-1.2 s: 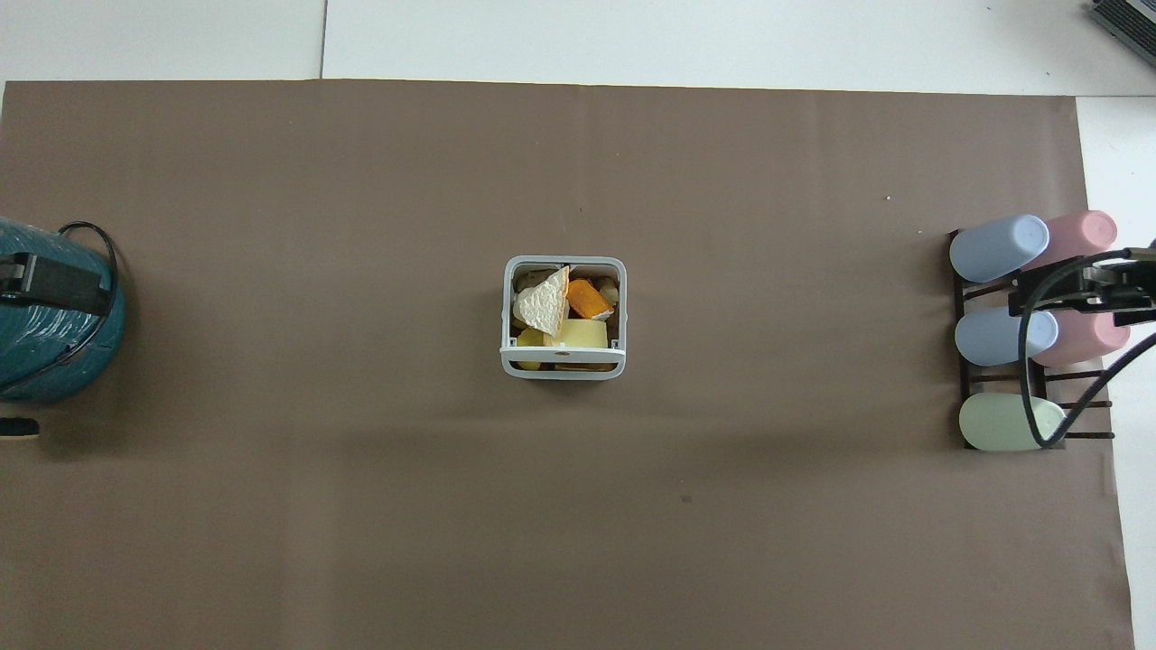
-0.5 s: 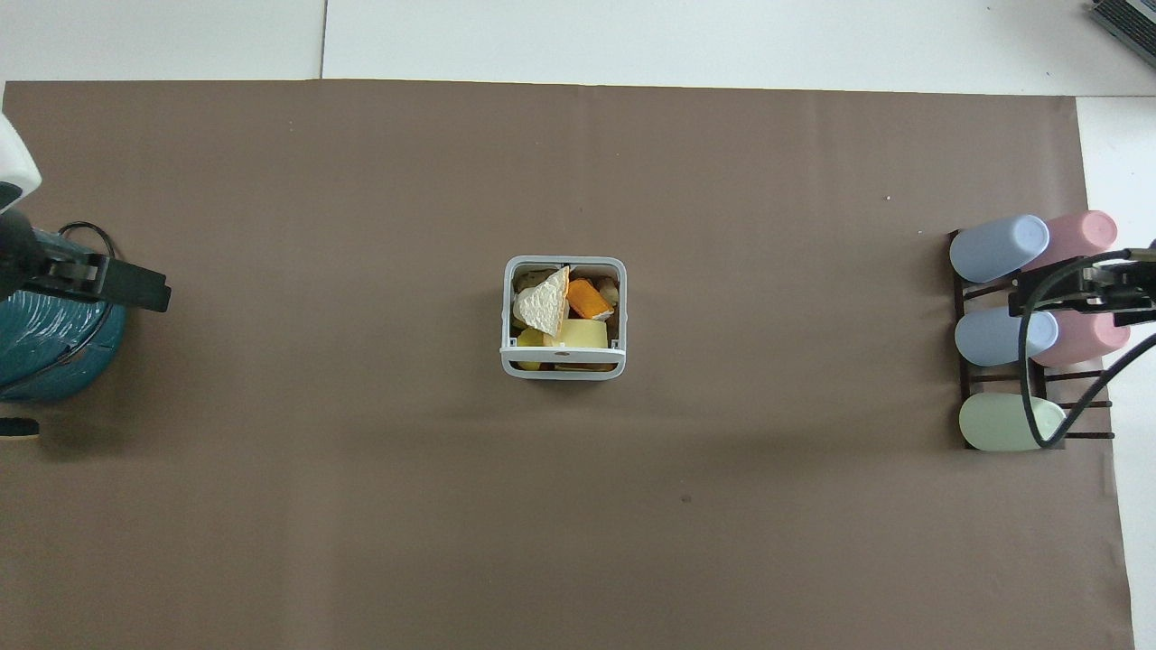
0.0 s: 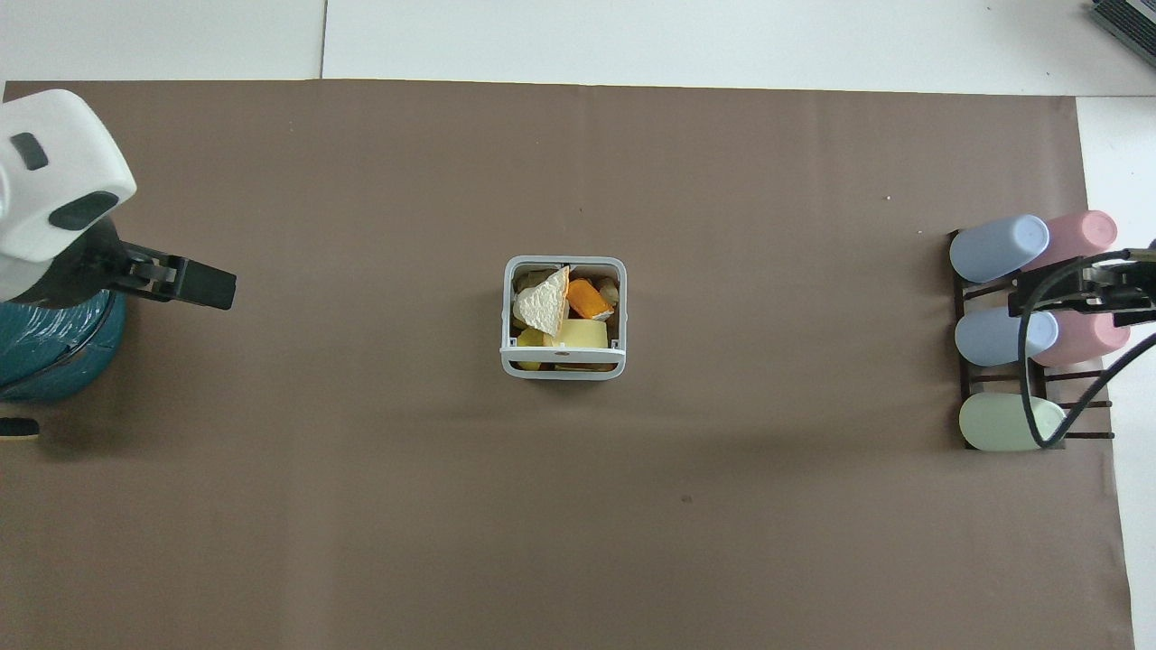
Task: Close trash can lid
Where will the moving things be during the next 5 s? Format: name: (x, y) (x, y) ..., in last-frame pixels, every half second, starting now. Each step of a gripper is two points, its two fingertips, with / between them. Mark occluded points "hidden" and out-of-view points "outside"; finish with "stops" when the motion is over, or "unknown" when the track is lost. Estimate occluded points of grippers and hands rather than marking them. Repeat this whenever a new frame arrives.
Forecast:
white trash can lid: (564, 359) (564, 359) (564, 359) (564, 350) (564, 326) stops
left gripper: (231, 298)/(235, 289) (462, 363)/(465, 351) (531, 384)/(535, 373) (584, 363)/(588, 354) (578, 324)/(581, 315) (578, 308)/(581, 299) (583, 295)/(587, 286) (589, 286)/(593, 276) (593, 285)/(597, 276) (596, 294)/(599, 285) (537, 311)/(539, 300)

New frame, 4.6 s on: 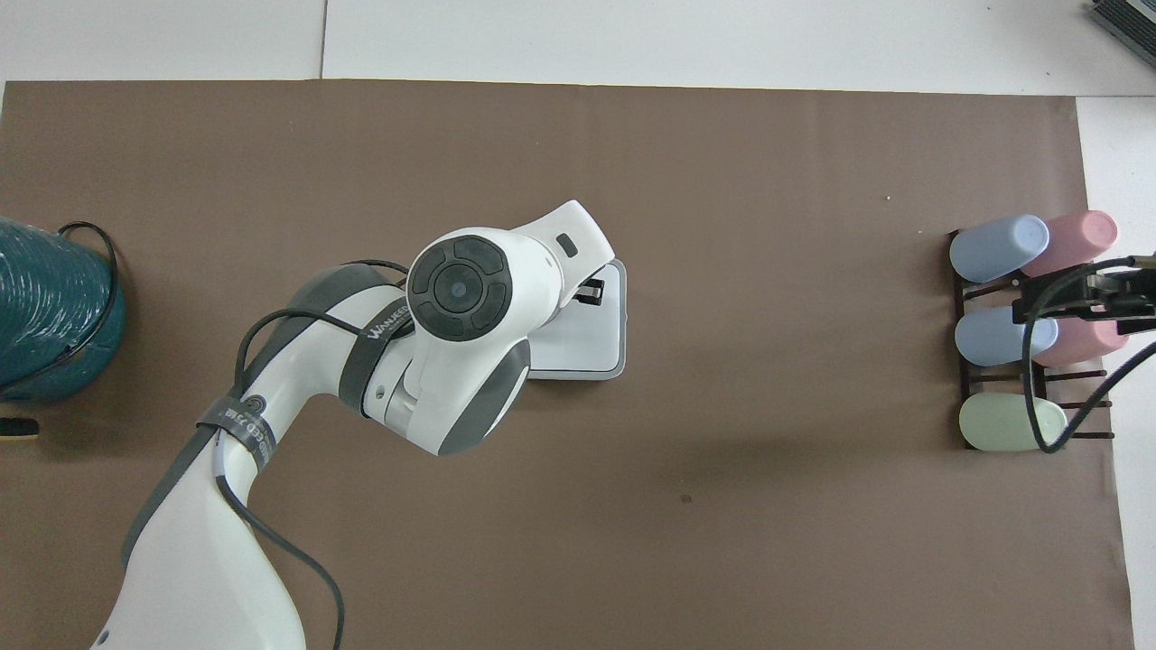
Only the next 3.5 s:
left gripper: (596, 298)/(600, 289) (513, 316)/(515, 305) (350, 301)/(353, 291) (229, 296)/(233, 287) (130, 300)/(133, 291) (83, 311)/(85, 302) (85, 324)/(88, 315) (90, 329)/(94, 320)

